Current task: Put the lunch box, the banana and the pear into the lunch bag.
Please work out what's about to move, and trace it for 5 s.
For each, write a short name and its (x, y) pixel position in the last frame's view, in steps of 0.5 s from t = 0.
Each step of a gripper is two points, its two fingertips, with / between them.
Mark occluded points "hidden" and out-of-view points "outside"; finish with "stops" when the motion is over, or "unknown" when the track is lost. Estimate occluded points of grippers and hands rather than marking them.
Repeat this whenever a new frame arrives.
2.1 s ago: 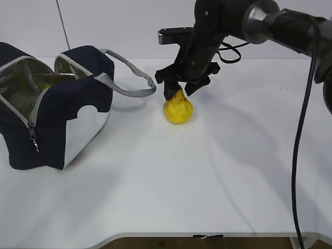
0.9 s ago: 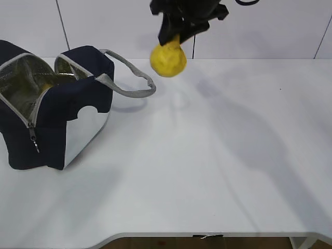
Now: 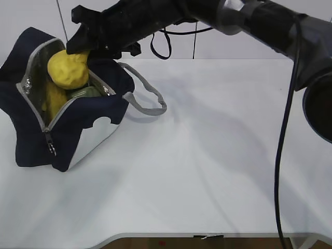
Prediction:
yellow pear: (68, 69) (64, 100) (52, 110) (52, 110) (52, 110) (52, 110) (52, 110) (52, 111) (52, 111) (53, 111) (55, 110)
yellow banana: (54, 100) (49, 100) (46, 99) (46, 99) (46, 99) (46, 99) (46, 99) (46, 99) (46, 99) (47, 99) (49, 100)
robot's right gripper: (73, 46)/(86, 52) (65, 49)/(90, 61) (91, 43)/(116, 44) (110, 51)/(132, 53) (113, 58)/(135, 60) (125, 60)/(145, 58) (131, 43)/(154, 41) (138, 80)/(160, 77) (125, 88)/(145, 87) (125, 99)/(144, 98) (138, 112)/(138, 112)

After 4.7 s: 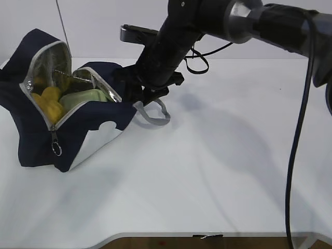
yellow pear: (54, 110) (59, 110) (109, 104) (151, 99) (160, 97) (164, 100) (166, 101) (166, 101) hidden hidden hidden
navy and white lunch bag: (66, 103) (71, 103) (119, 97) (160, 92) (166, 92) (169, 94) (171, 95) (173, 94) (178, 94) stops
yellow banana: (48, 99) (52, 100) (103, 98) (146, 96) (157, 95) (159, 96) (161, 96) (162, 96) hidden hidden hidden
robot's left gripper: (5, 82)/(5, 82) (6, 82)/(7, 81) (69, 72)/(70, 72) (132, 62)/(133, 61) (139, 59)/(140, 58) (138, 58)/(139, 58) (142, 59)/(143, 58) (142, 59)/(143, 58) (145, 58)/(154, 44) (133, 55)/(141, 39) (105, 47)/(114, 36)
robot's right gripper: (126, 103)/(141, 102) (143, 105)/(143, 105) (160, 75)/(160, 75) (196, 37)/(196, 37) (197, 49)/(197, 49) (192, 61)/(193, 61) (181, 62)/(202, 55) (193, 5)/outside outside outside (245, 36)/(275, 27)

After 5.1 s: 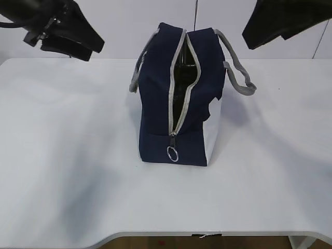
robot's left gripper: (92, 56)/(102, 47) (27, 50)/(42, 50) (17, 48)/(31, 48) stops
robot's right gripper: (248, 39)/(278, 31) (231, 72)/(256, 65) (211, 104)/(231, 94) (192, 146)/(211, 130) (188, 164)/(206, 152) (176, 171)/(193, 159) (168, 175)/(185, 162) (162, 166)/(179, 154) (161, 169)/(178, 158) (163, 167)/(180, 156) (161, 163)/(178, 152)

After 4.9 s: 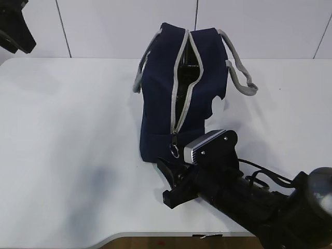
robot's left gripper: (20, 48)/(32, 48) (19, 48)/(32, 48) (19, 48)/(31, 48) (18, 48)/(30, 48) (18, 48)/(30, 48) (18, 48)/(30, 48) (18, 48)/(30, 48) (18, 48)/(30, 48) (23, 47)/(34, 47) (27, 47)/(39, 46) (31, 46)/(42, 45)
robot's right gripper: (161, 163)/(178, 152) (161, 161)/(176, 152) (165, 159)/(176, 153) (167, 157)/(177, 152) (167, 152)/(175, 149) (169, 156)/(175, 153) (170, 157)/(175, 154) (172, 155)/(172, 155) (174, 148)/(174, 148) (181, 149)/(181, 148) (186, 131)/(186, 131)

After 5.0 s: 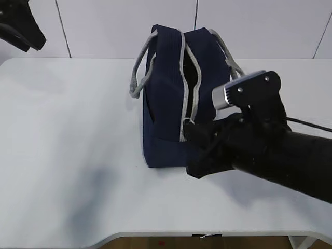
navy and white lunch bag: (184, 96) (178, 96) (173, 96) (170, 98) (168, 98) (168, 98) (169, 98) (167, 98) (163, 100) (168, 103) (166, 104)
robot's left gripper: (31, 46)/(42, 45) (32, 57)/(44, 56) (49, 93)/(59, 94) (66, 103)/(75, 106) (84, 113)/(91, 116) (105, 94)/(114, 99) (128, 102)/(135, 108) (131, 103)/(131, 103) (120, 113)/(120, 113) (117, 114)/(117, 114) (112, 120)/(112, 120)
robot's right gripper: (186, 131)/(186, 131) (171, 90)/(171, 89) (166, 67)/(166, 66) (161, 55)/(161, 55) (160, 57)/(161, 57) (159, 57)/(159, 57) (158, 57)/(159, 57) (158, 53)/(158, 54) (166, 38)/(166, 38) (188, 17)/(189, 17) (195, 7)/(195, 7)

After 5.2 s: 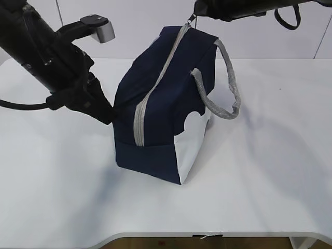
navy and white lunch bag: (165, 105) (162, 106) (161, 107) (159, 107) (157, 108) (154, 109) (151, 110) (145, 111) stops
robot's left gripper: (112, 121)/(112, 121) (109, 123)/(109, 123) (103, 99)/(113, 104) (110, 44)/(126, 47) (136, 50)/(151, 51) (143, 55)/(143, 55) (136, 59)/(136, 59) (125, 61)/(126, 62) (130, 60)/(130, 60) stops
robot's right gripper: (200, 10)/(200, 10) (196, 20)/(196, 20) (194, 27)/(194, 27) (194, 26)/(194, 26) (194, 26)/(194, 26) (195, 22)/(195, 22) (195, 43)/(195, 43) (182, 43)/(182, 43) (192, 27)/(192, 27) (194, 66)/(194, 66) (198, 67)/(198, 67)

